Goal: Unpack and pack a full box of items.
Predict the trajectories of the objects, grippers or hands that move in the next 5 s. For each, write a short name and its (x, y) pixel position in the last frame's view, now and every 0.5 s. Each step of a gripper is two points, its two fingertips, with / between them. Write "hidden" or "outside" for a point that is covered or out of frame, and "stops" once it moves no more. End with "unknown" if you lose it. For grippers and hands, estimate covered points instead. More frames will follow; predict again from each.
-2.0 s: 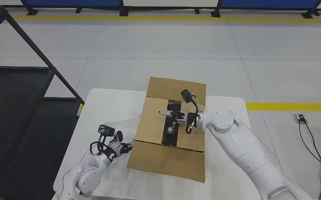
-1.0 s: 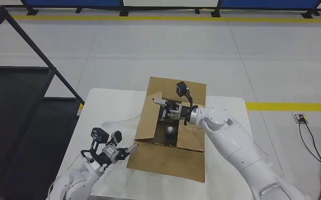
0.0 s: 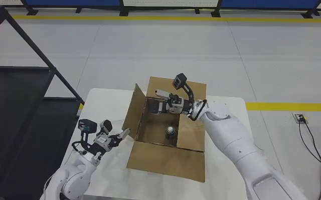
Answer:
robot's left gripper: (107, 122)/(130, 130) (95, 128)/(119, 131) (94, 132)/(116, 132) (90, 123)/(113, 125) (111, 109)/(132, 122) (157, 112)/(175, 119) (171, 125)/(188, 128) (182, 125)/(198, 128) (192, 119)/(209, 126) (210, 121)/(231, 133) (216, 127)/(239, 139)
robot's right gripper: (158, 91)/(151, 107) (179, 87)/(167, 102) (180, 88)/(169, 103) (185, 91)/(173, 105) (202, 101)/(185, 108) (244, 106)/(218, 109) (260, 103)/(233, 108) (268, 100)/(238, 105) (280, 102)/(246, 105) (302, 109)/(262, 110) (320, 116)/(276, 115)

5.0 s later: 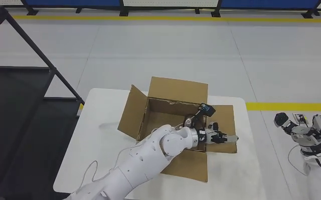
small white bottle: (187, 125) (187, 125) hidden hidden (187, 125) (187, 125) (187, 125) (187, 125) (187, 125) (187, 124) (195, 118)
robot's left gripper: (216, 127)/(239, 139) (214, 126)/(238, 135) (220, 120)/(243, 129) (190, 98)/(211, 111) (128, 98)/(142, 111) (88, 109)/(88, 118) (78, 115)/(71, 125) (95, 118)/(92, 123) (106, 122)/(105, 127) stops
robot's right gripper: (320, 116)/(276, 115) (320, 115)/(277, 114) outside/(279, 109) (300, 97)/(269, 99) (289, 98)/(261, 99) (198, 128)/(206, 106) (181, 125)/(195, 109) (176, 131)/(193, 108) (178, 133)/(193, 112) (182, 130)/(189, 120) (186, 116)/(189, 112)

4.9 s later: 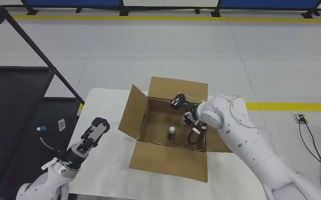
cardboard box: (173, 126) (173, 126) (173, 126) (173, 126) (173, 126) (170, 126) (168, 125) (165, 124) stops
dark blue spray can: (172, 132) (172, 132) (172, 132) (172, 132) (172, 132) (170, 132) (167, 131) (165, 131) stops
small white bottle: (187, 119) (230, 114) hidden hidden hidden hidden hidden hidden (231, 132) stops
robot's left gripper: (104, 120)/(103, 126) (110, 122)/(111, 128) (115, 123)/(117, 131) (117, 124)/(120, 132) (113, 125)/(115, 133) (112, 126)/(114, 134) (112, 126)/(114, 134) (114, 126)/(116, 134) (119, 126)/(123, 135) (119, 126)/(123, 135) (117, 125)/(121, 135)
robot's right gripper: (183, 119)/(186, 115) (223, 112)/(230, 110) (246, 131)/(252, 130) (235, 131)/(241, 130) (228, 126)/(233, 124) (225, 125)/(230, 123) (220, 123)/(225, 121) (219, 122)/(224, 120) (228, 130)/(233, 129) stops

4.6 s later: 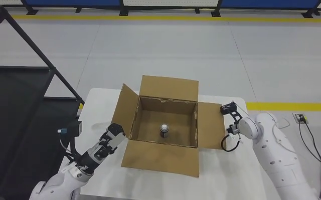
dark blue spray can: (164, 130) (164, 130) (164, 130) (164, 130) (164, 130) (164, 130) (164, 128) (163, 125) (179, 116) (218, 127) (241, 150)
robot's left gripper: (119, 126)/(123, 135) (117, 125)/(120, 135) (114, 125)/(116, 135) (106, 122)/(106, 132) (76, 116)/(70, 122) (62, 120)/(51, 125) stops
robot's right gripper: (228, 130)/(233, 128) (230, 132)/(235, 130) (226, 134)/(238, 130) (237, 122)/(268, 121) (193, 120)/(221, 102) (158, 135)/(175, 112) (156, 136)/(173, 119) (158, 125)/(162, 120) (169, 114)/(175, 109) (227, 129)/(236, 126) (235, 151)/(243, 148)

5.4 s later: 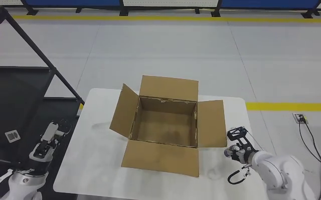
robot's right gripper: (228, 151)/(235, 148) (223, 155)/(235, 150) (223, 154)/(245, 147) (229, 138)/(249, 132) (223, 134)/(238, 133) (217, 130)/(221, 131) (217, 129)/(217, 129) (226, 143)/(243, 134) (223, 162)/(246, 150) (220, 158)/(242, 148) (226, 154)/(232, 151)

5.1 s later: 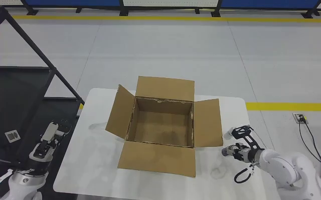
dark blue spray can: (230, 150) (245, 125) (190, 115) (162, 117) (161, 126) hidden (161, 125) stops
robot's left gripper: (64, 121)/(53, 125) (64, 121)/(53, 125) (64, 121)/(53, 125) (57, 123)/(45, 127) stops
robot's right gripper: (228, 151)/(234, 148) (243, 126)/(250, 124) (188, 116)/(194, 113) (157, 118)/(163, 114) (157, 126)/(161, 122) (151, 130)/(166, 117) (151, 118)/(171, 101) (194, 123)/(220, 108) (226, 127)/(254, 125) (223, 131)/(246, 130) (234, 123)/(239, 123)

